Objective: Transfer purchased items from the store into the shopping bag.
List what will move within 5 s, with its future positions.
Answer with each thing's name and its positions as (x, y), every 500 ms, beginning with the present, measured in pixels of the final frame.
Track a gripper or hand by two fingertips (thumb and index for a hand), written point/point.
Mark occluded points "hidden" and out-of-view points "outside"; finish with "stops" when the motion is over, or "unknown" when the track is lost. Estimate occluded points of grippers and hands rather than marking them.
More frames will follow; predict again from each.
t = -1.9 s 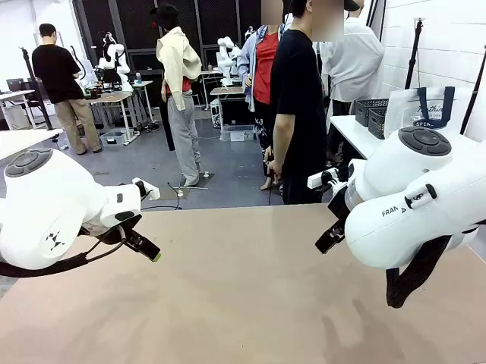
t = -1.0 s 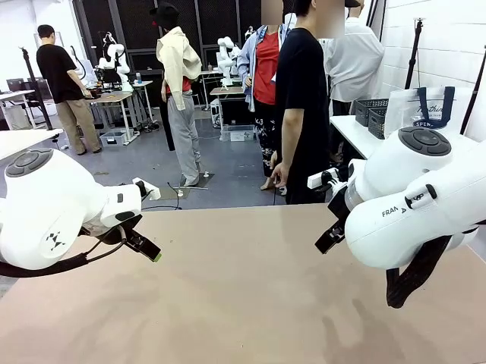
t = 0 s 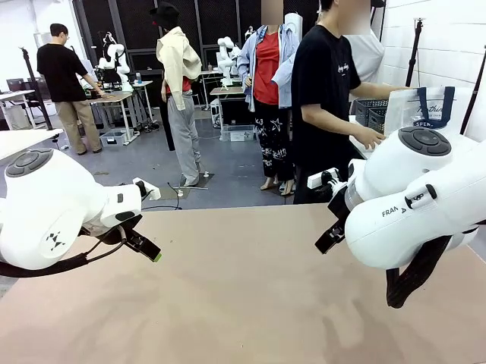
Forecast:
translucent shopping bag with navy handles: (427, 119) (425, 117) (422, 115) (408, 116) (365, 122) (290, 145) (254, 189) (243, 215) (241, 221) stops
hand on the left: (382, 136)/(381, 143) (384, 134)/(385, 142) (386, 131)/(389, 140) (374, 134)/(373, 143) (327, 141)/(323, 151) (265, 153)/(267, 165) (240, 165)/(243, 182) (235, 179)/(239, 197) (234, 184)/(236, 200) (228, 183)/(226, 197) (228, 185)/(225, 199)
hand on the right: (406, 89)/(414, 89) (405, 88)/(414, 89) (404, 87)/(413, 89) outside outside (303, 176)/(301, 194) (281, 222)/(278, 233) (270, 249)/(266, 259) (281, 237)/(276, 253) (314, 187)/(318, 200) (323, 182)/(327, 193)
robot's left gripper: (157, 259)/(133, 244) (157, 259)/(133, 244) (157, 259)/(133, 244) (157, 259)/(133, 244) (157, 259)/(133, 244) (157, 259)/(133, 244) (157, 259)/(133, 244) (157, 259)/(133, 244) (157, 259)/(133, 244) (169, 257)/(145, 245) (170, 229)/(146, 222)
robot's right gripper: (345, 233)/(320, 251) (345, 233)/(320, 251) (345, 233)/(320, 251) (345, 233)/(320, 251) (345, 233)/(320, 251) (345, 233)/(320, 251) (345, 233)/(320, 251) (345, 233)/(320, 251) (345, 233)/(320, 251) (334, 237)/(309, 255) (319, 217)/(291, 231)

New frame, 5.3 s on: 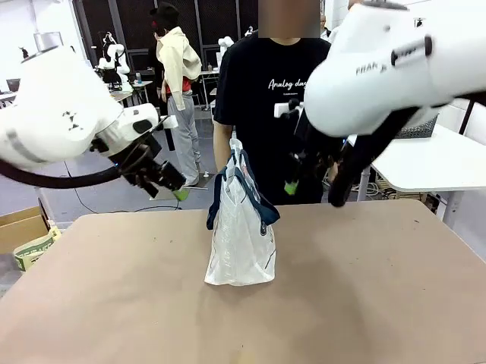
dark gray plastic basket: (402, 122) (402, 122) (402, 122) (402, 122) (403, 122) (403, 122) (408, 114) (406, 121) (398, 142) (383, 171) (369, 200)
brown spiral notebook: hidden hidden hidden hidden hidden hidden hidden hidden (386, 146) (370, 172) (354, 198)
hand on the left: (229, 187)/(225, 199) (235, 188)/(232, 202) (281, 211)/(274, 221) (335, 189)/(328, 197) (343, 184)/(336, 192) (351, 180)/(344, 186) (370, 147)/(364, 154) (372, 133)/(368, 143) (360, 138)/(357, 152) (342, 151)/(339, 169) (323, 164)/(322, 187)
hand on the right: (329, 178)/(333, 189) (307, 176)/(309, 187) (307, 162)/(311, 171) (364, 114)/(363, 124) (370, 112)/(369, 125) (375, 111)/(375, 126) (376, 104)/(375, 118) (372, 107)/(373, 118) (364, 118)/(369, 128) (357, 138)/(362, 149) (349, 158)/(356, 170)
robot's left gripper: (181, 203)/(155, 199) (188, 196)/(162, 192) (197, 170)/(168, 175) (217, 158)/(187, 166) (221, 161)/(191, 169) (227, 162)/(197, 172) (229, 156)/(200, 167) (235, 167)/(205, 177) (236, 170)/(206, 180) (235, 171)/(207, 180) (226, 174)/(212, 178)
robot's right gripper: (317, 184)/(288, 197) (317, 173)/(287, 185) (295, 154)/(261, 152) (269, 147)/(237, 143) (270, 159)/(238, 153) (271, 164)/(239, 157) (272, 167)/(240, 159) (270, 169)/(238, 162) (265, 176)/(233, 167) (263, 177)/(233, 169) (250, 179)/(238, 175)

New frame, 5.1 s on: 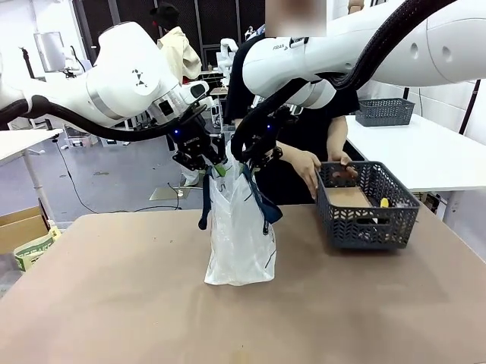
dark gray plastic basket: (366, 206) (377, 231) (382, 241) stops
brown spiral notebook: (351, 203) (358, 226) (361, 237) (362, 240) (361, 240) (361, 222) (348, 173) (328, 143) (309, 136) (274, 116) (234, 92)
chunky black handheld tool: hidden (382, 227) (384, 237) (384, 241) (383, 240) (383, 240) (383, 240) (382, 240) (380, 240) hidden hidden
yellow tape measure: (384, 206) (396, 231) (401, 241) stops
small yellow item in clear packaging: (402, 212) (414, 240) (421, 252) stops
hand on the left: (320, 166)/(318, 190) (327, 187)/(323, 208) (326, 198)/(322, 218) (329, 195)/(315, 215) (361, 218)/(356, 238) (383, 213)/(380, 227) (354, 147)/(346, 157) (317, 110)/(312, 120) (289, 103)/(289, 116) (250, 84)/(256, 100) (214, 61)/(222, 79)
hand on the right: (347, 162)/(355, 174) (355, 180)/(366, 193) (354, 187)/(367, 200) (352, 185)/(365, 195) (351, 174)/(363, 178) (366, 181)/(376, 186) (378, 193)/(384, 205) (373, 206)/(384, 222) (360, 225)/(385, 240) (337, 180)/(354, 194) (295, 116)/(295, 128)
robot's left gripper: (225, 175)/(214, 179) (218, 180)/(218, 180) (206, 181)/(205, 182) (193, 186)/(193, 186) (195, 186)/(195, 186) (198, 188)/(198, 188) (199, 188)/(199, 188) (199, 188)/(199, 188) (197, 183)/(197, 183) (193, 186)/(193, 186) (194, 188)/(194, 188)
robot's right gripper: (249, 179)/(239, 176) (246, 178)/(245, 178) (276, 173)/(275, 173) (292, 175)/(292, 175) stops

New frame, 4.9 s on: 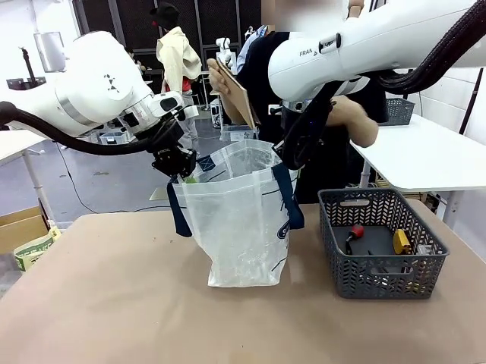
brown spiral notebook: (238, 94) (220, 82) (224, 110) (227, 138) (230, 170) (233, 206) (235, 243) stops
red and black tool: (354, 236) (354, 236) (354, 236) (354, 236) (354, 236) (354, 236) (354, 236) hidden (379, 244) (384, 248) (399, 211)
hand on the left: (214, 61)/(224, 80) (211, 59)/(215, 77) (219, 83)/(219, 101) (226, 107)/(223, 124) (242, 122)/(238, 138) (272, 124)/(270, 138) (301, 127)/(301, 137) (368, 249)/(353, 256) (366, 254)/(360, 265) (370, 256)/(364, 267) (378, 252)/(372, 264)
hand on the right: (314, 111)/(311, 124) (222, 132)/(230, 146) (230, 147)/(237, 160) (238, 161)/(244, 174) (261, 172)/(267, 183) (307, 176)/(315, 186) (354, 180)/(363, 189) (366, 233)/(373, 240) (373, 251)/(390, 256) (377, 250)/(396, 258) (386, 208)/(395, 211)

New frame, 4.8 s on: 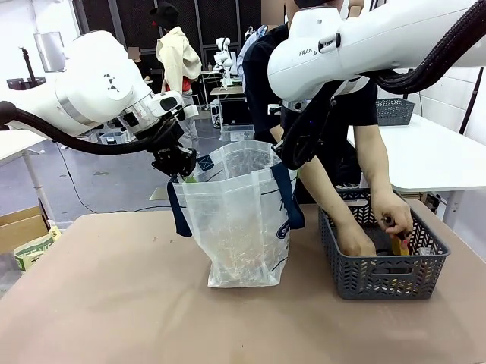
red and black tool: (396, 231) (403, 180) (364, 89) hidden (238, 129) hidden hidden hidden hidden hidden hidden
long yellow and black tool: hidden hidden (336, 160) (259, 99) (230, 74) (231, 76) (225, 100) (227, 165) hidden hidden hidden
white pen: hidden hidden (343, 152) (254, 87) (224, 57) (222, 56) (213, 67) hidden hidden hidden hidden
yellow tape measure: (399, 244) (398, 240) (399, 242) (399, 244) (400, 245) (400, 245) (400, 245) (400, 245) (400, 245) (397, 245) (383, 218)
hand on the left: (375, 256)/(369, 266) (384, 247)/(377, 260) (337, 142)/(347, 155) (263, 93)/(263, 96) (236, 71)/(228, 65) (238, 73)/(230, 71) (234, 99)/(225, 102) (242, 169)/(224, 171) (263, 167)/(239, 178) (318, 147)/(308, 157) (371, 210)/(364, 218)
hand on the right: (384, 226)/(392, 231) (389, 182)/(399, 180) (358, 87)/(367, 82) (280, 112)/(277, 122) (230, 124)/(229, 132) (233, 169)/(243, 179) (235, 143)/(241, 161) (269, 116)/(273, 126) (329, 151)/(334, 162) (372, 224)/(390, 234) (378, 212)/(394, 221)

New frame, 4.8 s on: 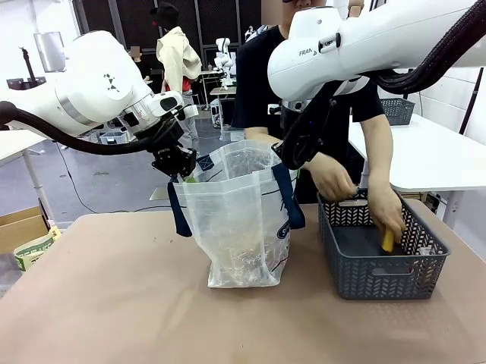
dark gray plastic basket: (382, 244) (384, 245) (384, 245) (384, 245) (384, 245) (384, 245) (384, 245) (384, 245) (384, 245) (384, 245) (382, 233)
yellow tape measure: (388, 238) (377, 187) (384, 164) (337, 129) (247, 127) hidden hidden hidden hidden hidden hidden
small yellow item in clear packaging: (423, 256) (422, 258) (402, 247) (279, 134) (229, 126) hidden hidden hidden hidden hidden hidden
hand on the left: (355, 191)/(348, 199) (396, 237)/(390, 246) (399, 237)/(395, 253) (283, 130)/(276, 142) (237, 119)/(226, 124) (241, 116)/(232, 124) (249, 140)/(241, 150) (249, 175)/(243, 185) (246, 181)/(241, 192) (241, 181)/(236, 193) (236, 181)/(230, 193)
hand on the right: (382, 231)/(398, 242) (372, 183)/(388, 189) (378, 158)/(394, 165) (339, 124)/(335, 137) (251, 115)/(250, 131) (246, 123)/(250, 134) (280, 144)/(286, 153) (333, 179)/(339, 190) (343, 191)/(349, 204) (339, 188)/(353, 203) (352, 180)/(359, 192)

